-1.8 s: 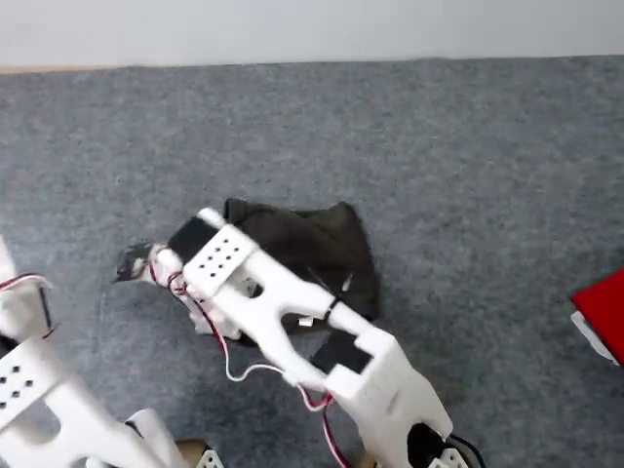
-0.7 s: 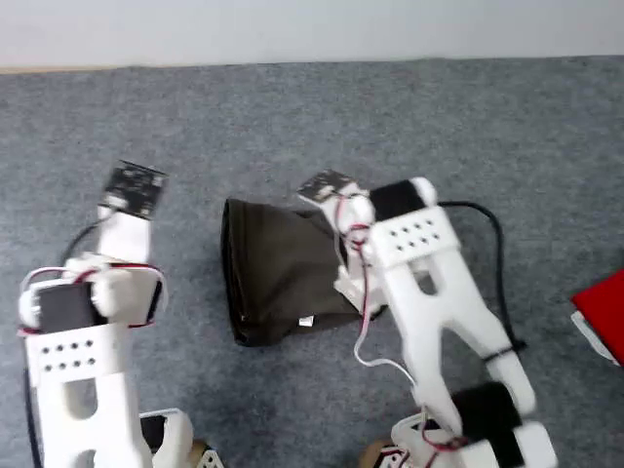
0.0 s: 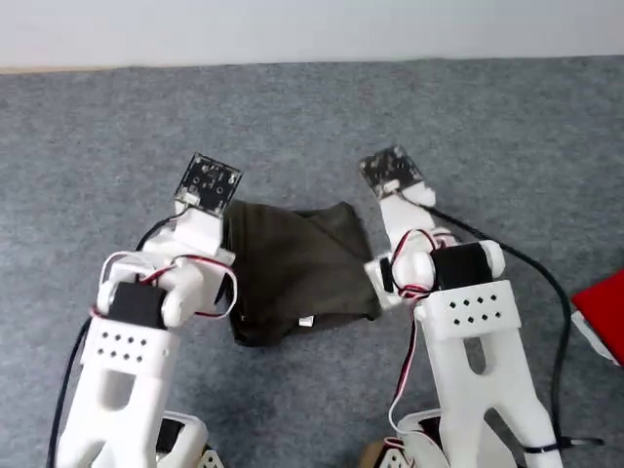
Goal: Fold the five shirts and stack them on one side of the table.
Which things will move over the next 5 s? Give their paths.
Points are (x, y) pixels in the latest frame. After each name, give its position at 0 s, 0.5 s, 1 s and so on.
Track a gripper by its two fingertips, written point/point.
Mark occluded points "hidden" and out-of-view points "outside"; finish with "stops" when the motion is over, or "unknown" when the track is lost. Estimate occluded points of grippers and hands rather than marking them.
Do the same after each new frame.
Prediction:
left gripper: (210, 262)/(190, 255) (229, 249)/(208, 242) (207, 240)/(185, 235) (185, 232)/(163, 228) (199, 233)/(176, 229) (225, 238)/(204, 233) (259, 251)/(243, 244) (273, 267)/(260, 260) (267, 277)/(256, 270) (249, 261)/(236, 254) (214, 242)/(197, 238)
right gripper: (393, 269)/(412, 261) (371, 221)/(397, 212) (363, 220)/(385, 211) (356, 218)/(373, 211) (348, 222)/(362, 215) (354, 220)/(365, 215) (407, 197)/(418, 194) (475, 176)/(487, 175) (483, 184)/(495, 183) (417, 196)/(432, 192) (373, 208)/(388, 202)

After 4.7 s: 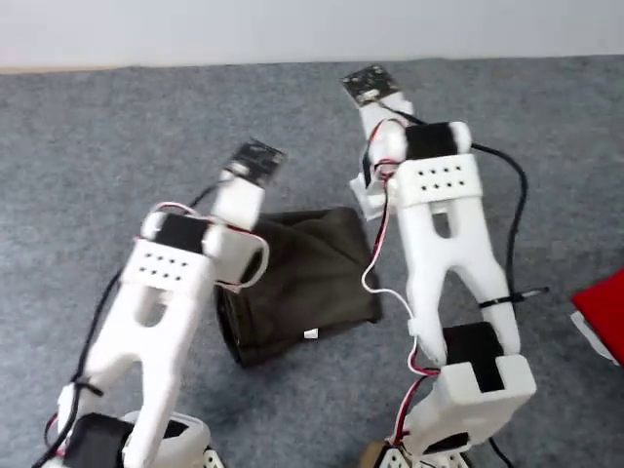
dark olive shirt: (297, 280) (301, 275) (305, 269) (307, 268) (308, 267) (308, 267) (308, 267) (308, 268) (303, 270) stops
left gripper: (242, 249)/(227, 243) (195, 238)/(178, 235) (148, 226)/(128, 227) (176, 230)/(158, 228) (223, 237)/(209, 232) (253, 237)/(241, 230) (258, 227)/(246, 220) (271, 245)/(259, 238) (262, 250)/(251, 243) (256, 240)/(245, 233) (256, 243)/(244, 236)
right gripper: (376, 202)/(393, 196) (371, 212)/(385, 206) (365, 223)/(378, 216) (363, 224)/(375, 217) (361, 222)/(373, 215) (361, 220)/(371, 214) (361, 220)/(371, 214) (361, 220)/(371, 214) (370, 217)/(382, 211) (356, 201)/(369, 195) (338, 210)/(350, 203)

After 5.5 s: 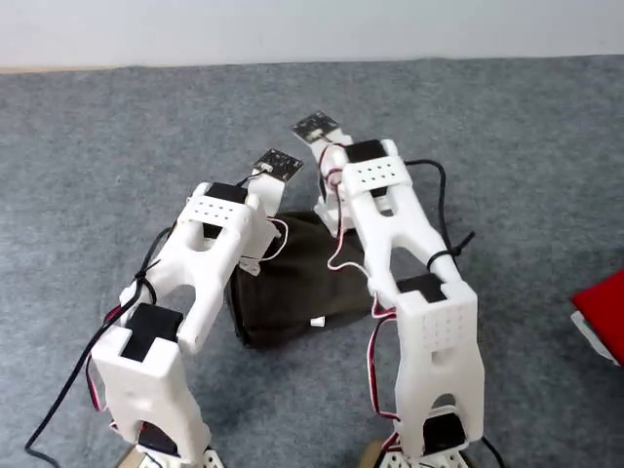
left gripper: (256, 250)/(245, 243) (256, 250)/(245, 243) (256, 250)/(245, 243) (256, 250)/(245, 243) (256, 246)/(244, 239) (226, 223)/(213, 218) (183, 197)/(169, 194) outside outside outside outside
right gripper: (341, 224)/(353, 217) (374, 196)/(386, 191) (341, 209)/(353, 203) (365, 217)/(376, 212) (386, 194)/(398, 189) (383, 168)/(396, 163) (358, 175)/(371, 168) (296, 201)/(310, 191) (245, 223)/(258, 211) (239, 226)/(249, 215) (265, 223)/(276, 214)

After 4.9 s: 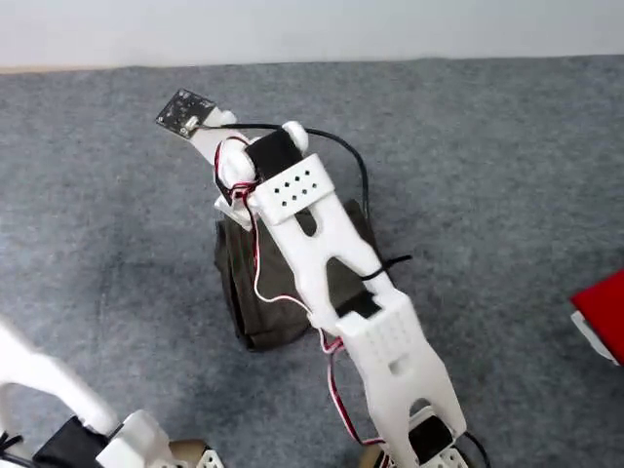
left gripper: outside outside outside outside outside outside (36, 280)/(21, 289) (69, 303)/(53, 311) (77, 310)/(62, 316) stops
right gripper: (252, 208)/(262, 198) (319, 284)/(329, 276) (363, 302)/(372, 295) (360, 295)/(370, 289) (304, 315)/(312, 307) (285, 315)/(293, 307) (313, 291)/(341, 291) (329, 278)/(402, 296) (327, 282)/(395, 296) (321, 290)/(370, 296) (332, 286)/(359, 289)

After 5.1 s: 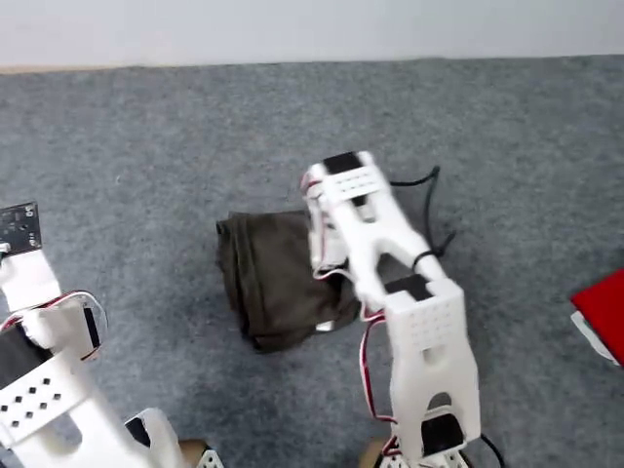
dark olive shirt: (300, 274) (376, 254) (392, 253) (392, 253) (389, 254) (383, 257) stops
right gripper: (337, 284)/(358, 287) (431, 250)/(445, 254) (444, 250)/(459, 253) (393, 227)/(407, 225) (358, 228)/(372, 223) (335, 244)/(348, 240) (348, 224)/(370, 223) (361, 225)/(404, 244) (365, 234)/(423, 268) (366, 242)/(437, 290) (371, 250)/(431, 292)

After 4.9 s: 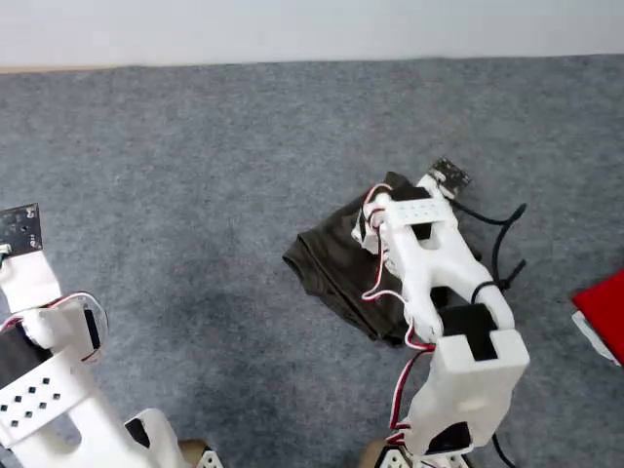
dark olive shirt: (382, 257) (382, 254) (384, 247) (442, 230) (535, 223) (602, 247) (622, 280) (622, 297) (620, 307) stops
right gripper: (369, 252)/(438, 299) (379, 245)/(406, 264) (394, 244)/(410, 257) (452, 223)/(464, 232) (536, 217)/(547, 227) (599, 240)/(609, 250) outside outside outside outside outside

